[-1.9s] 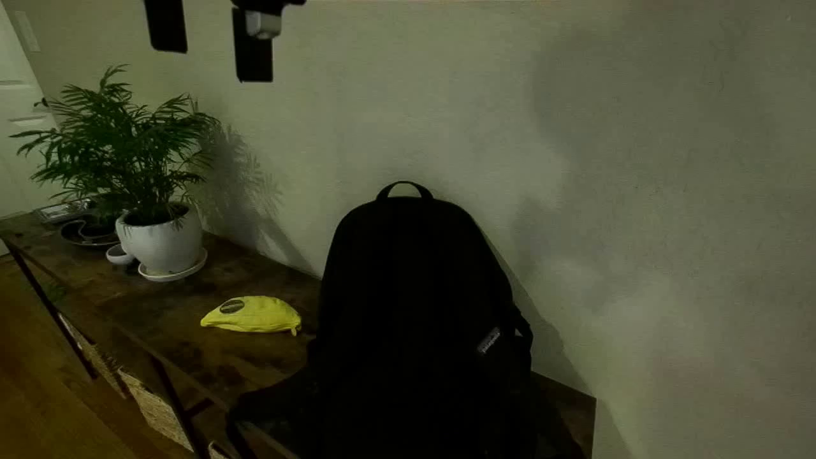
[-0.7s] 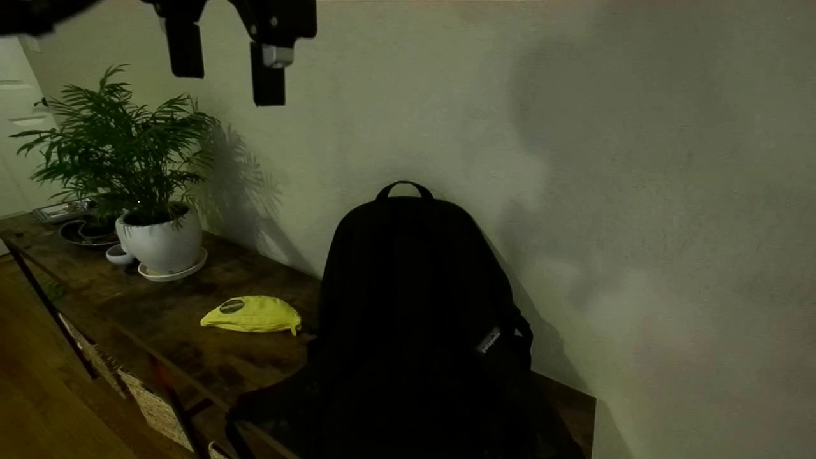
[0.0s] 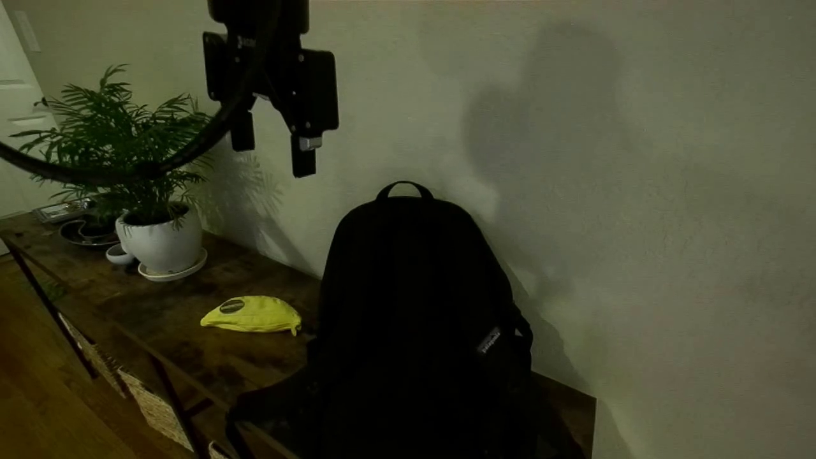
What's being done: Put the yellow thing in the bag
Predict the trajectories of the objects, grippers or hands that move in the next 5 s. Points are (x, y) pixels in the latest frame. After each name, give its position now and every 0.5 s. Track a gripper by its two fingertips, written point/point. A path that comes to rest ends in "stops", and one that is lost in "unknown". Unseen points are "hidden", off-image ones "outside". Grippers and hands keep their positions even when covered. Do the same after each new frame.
gripper: (303, 173)/(249, 151) (302, 178)/(248, 156) (289, 202)/(248, 179) (265, 228)/(241, 204) (257, 235)/(235, 210) (259, 242)/(238, 217) (260, 259)/(253, 233) (252, 269)/(252, 243) (254, 270)/(255, 243) (260, 277)/(261, 251) (265, 294)/(267, 266)

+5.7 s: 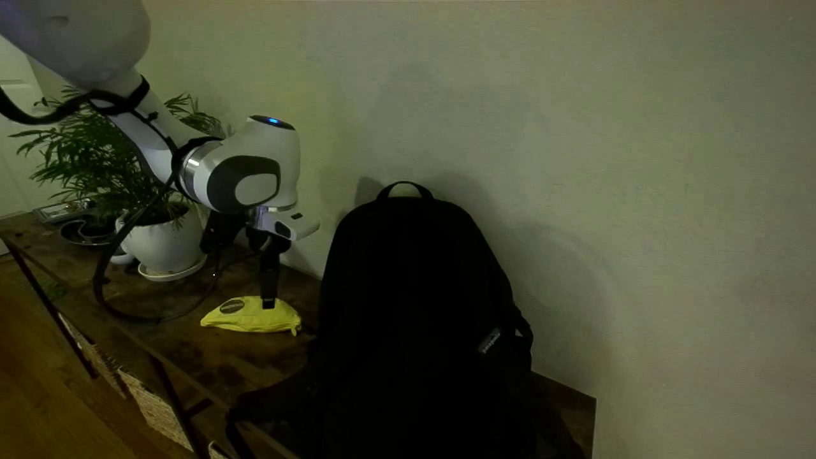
gripper: (270, 306)/(270, 279) (266, 317)/(266, 291) (261, 326)/(261, 300) (258, 329)/(259, 303) (258, 326)/(259, 309) (258, 321)/(259, 314) (255, 309)/(255, 303) (252, 278)/(250, 273) (247, 271)/(243, 260) (260, 290)/(255, 267) (266, 314)/(264, 289)

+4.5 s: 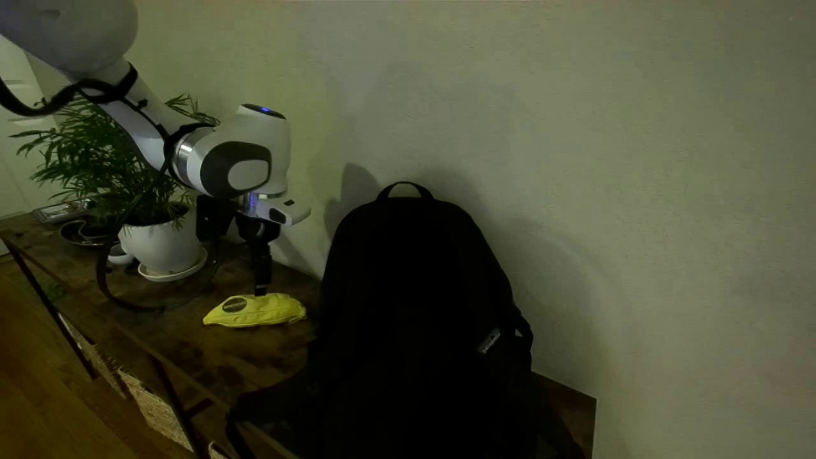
gripper: (261, 292)/(257, 268) (266, 315)/(264, 290) (267, 311)/(265, 287) (262, 324)/(260, 299) (264, 324)/(262, 299) (270, 308)/(267, 284) (267, 308)/(264, 285) (262, 315)/(260, 291) (263, 321)/(260, 298) stops

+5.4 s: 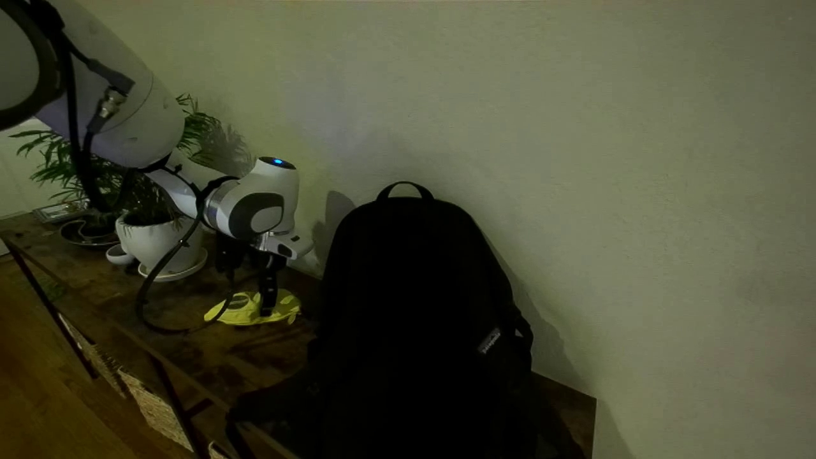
yellow banana-shaped pouch: (254, 307) (255, 304) (256, 300) (255, 288) (262, 271) (281, 251) (301, 236) (315, 231) (326, 230) (340, 237) (353, 244)
black backpack: (418, 339) (418, 339) (418, 339) (418, 339) (418, 339) (418, 339) (418, 339) (419, 339) (424, 340) (437, 344) (449, 347)
gripper: (266, 313)/(264, 300) (267, 310)/(266, 303) (267, 306)/(266, 299) (264, 291)/(263, 285) (266, 270)/(263, 264) (288, 249)/(285, 244) (309, 232)/(305, 228) (324, 225)/(321, 223) (333, 223)/(330, 222) (348, 232)/(346, 231) (359, 238)/(358, 237)

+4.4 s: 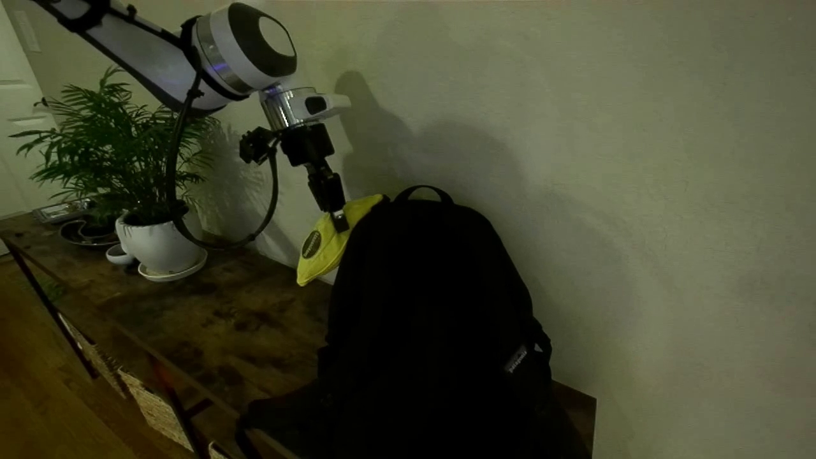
yellow banana-shaped pouch: (337, 236) (352, 242) (354, 251) (359, 258) (385, 250) (410, 238) (421, 224) (427, 223) hidden hidden hidden
black backpack: (435, 343) (448, 347) (449, 347) (455, 348) (465, 348) (473, 348) stops
gripper: (344, 230)/(341, 229) (358, 237)/(356, 236) (357, 248)/(356, 246) (363, 255)/(364, 253) (390, 250)/(389, 248) (411, 237)/(410, 237) (420, 221)/(419, 221) (427, 231)/(426, 232) (430, 253)/(429, 255) (428, 260)/(427, 261) (421, 255)/(418, 259)

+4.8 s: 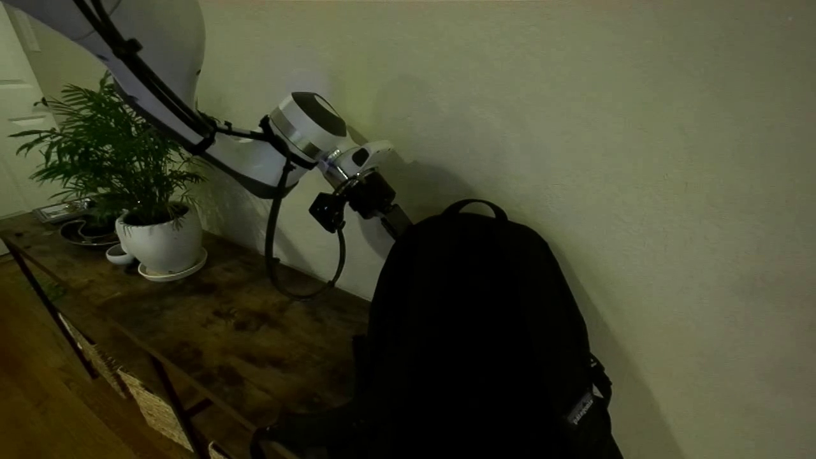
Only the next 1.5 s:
gripper: (426, 259)/(424, 262) (403, 245)/(399, 249) (357, 224)/(351, 225) (322, 210)/(307, 208)

